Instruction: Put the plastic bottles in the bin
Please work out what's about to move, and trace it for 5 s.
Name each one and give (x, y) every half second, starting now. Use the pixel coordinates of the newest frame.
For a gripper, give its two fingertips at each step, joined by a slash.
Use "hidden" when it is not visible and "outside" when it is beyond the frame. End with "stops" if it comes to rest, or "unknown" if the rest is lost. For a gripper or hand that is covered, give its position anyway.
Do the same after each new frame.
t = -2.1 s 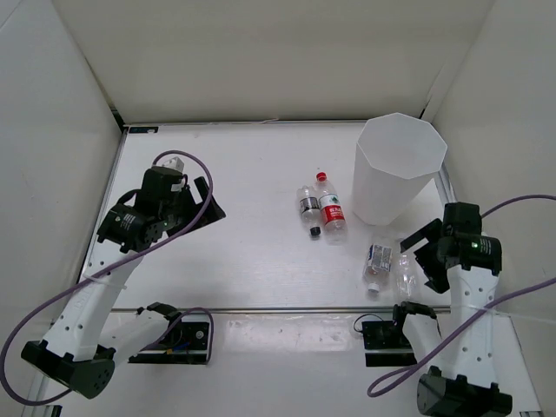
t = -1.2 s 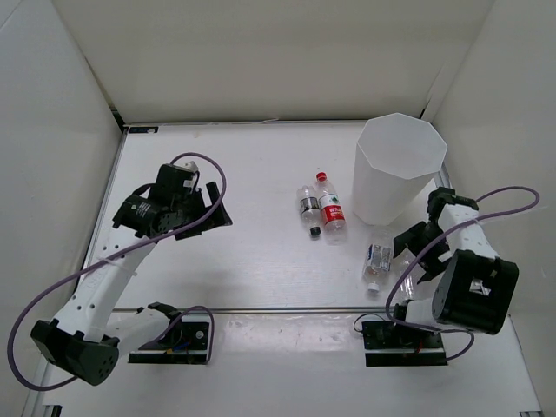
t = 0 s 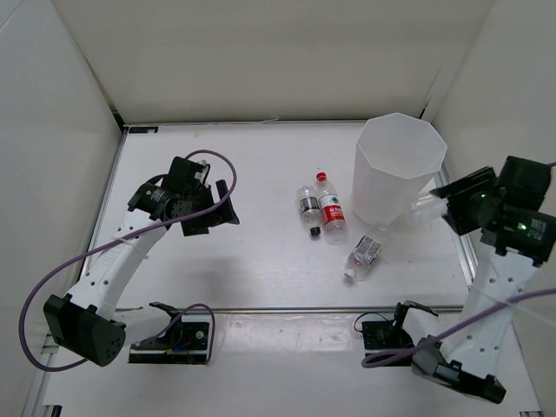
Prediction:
clear unlabelled bottle: (432, 205) (434, 155) hidden (386, 182) hidden (383, 174) (382, 169) stops
blue-label bottle with white cap: (366, 253) (366, 253) (366, 253) (366, 253) (368, 256) (381, 236) (397, 179) (395, 146) (387, 154) stops
robot's left gripper: (208, 230)/(238, 220) (209, 230)/(238, 221) (210, 233)/(239, 224) (210, 236)/(239, 227) (209, 245)/(237, 236) (205, 253)/(234, 245) (208, 251)/(236, 242) (220, 222)/(248, 211) (276, 185)/(299, 172) (297, 207)/(320, 197) (295, 223)/(310, 217)
robot's right gripper: (433, 192)/(443, 213) (430, 143)/(444, 160) (417, 129)/(449, 152) (380, 227)/(404, 252) (362, 237)/(386, 258) (372, 259)/(386, 272) (417, 142)/(431, 161) (402, 125)/(433, 145) (408, 144)/(440, 167) (393, 154)/(425, 175) (394, 155)/(426, 176)

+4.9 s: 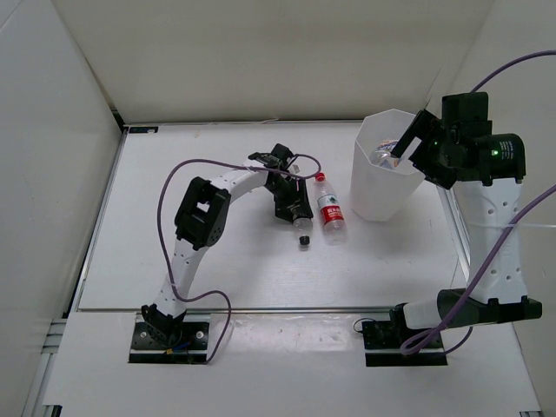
black-label bottle with black cap: (301, 219) (295, 172) (327, 68) (367, 124) hidden hidden hidden hidden hidden hidden hidden
red-label bottle with red cap: (329, 208) (327, 209) (328, 209) (328, 208) (327, 209) (327, 209) (330, 209) (327, 191) (318, 69) (380, 100) (395, 142)
robot's left gripper: (295, 223)/(312, 216) (288, 172)/(306, 167) (319, 65)/(338, 60) (359, 108)/(390, 110) (323, 117)/(356, 120) (297, 179)/(318, 171) (316, 202)/(336, 194) (319, 212)/(328, 207) (310, 77)/(324, 72) (369, 107)/(390, 107) (364, 118)/(395, 127)
robot's right gripper: (394, 155)/(426, 176) (406, 160)/(435, 185) (424, 160)/(451, 189) (424, 174)/(450, 202) (406, 175)/(432, 202) (403, 180)/(429, 205) (402, 187)/(429, 212) (402, 190)/(430, 214) (404, 190)/(431, 215) (425, 184)/(453, 212) (419, 189)/(447, 217)

